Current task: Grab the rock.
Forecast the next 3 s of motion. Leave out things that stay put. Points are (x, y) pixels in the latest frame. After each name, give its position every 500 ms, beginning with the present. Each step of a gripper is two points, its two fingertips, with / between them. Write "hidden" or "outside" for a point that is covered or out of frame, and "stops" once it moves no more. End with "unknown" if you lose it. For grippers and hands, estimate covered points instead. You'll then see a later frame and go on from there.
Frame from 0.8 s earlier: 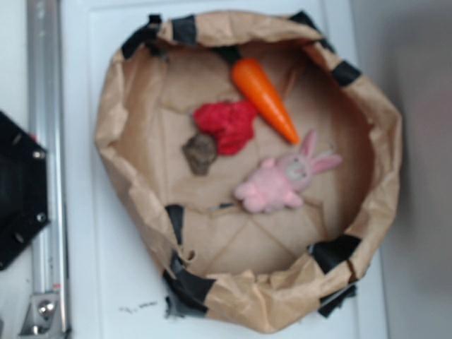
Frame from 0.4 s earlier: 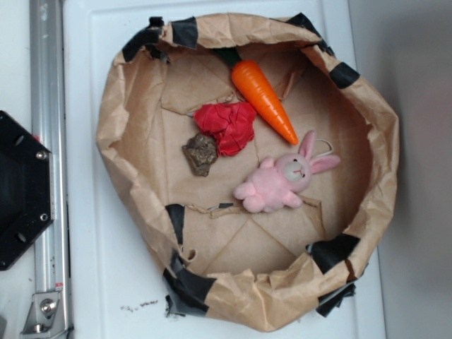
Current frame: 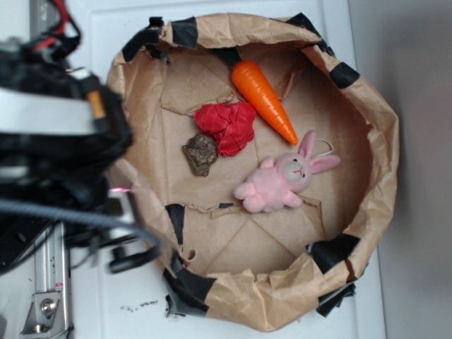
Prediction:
black robot gripper: (95, 148)/(106, 230) (129, 136)/(139, 211) (163, 124)/(171, 192) (197, 112)/(204, 173) (207, 119)/(213, 174) (212, 126)/(218, 180) (215, 120)/(225, 184)

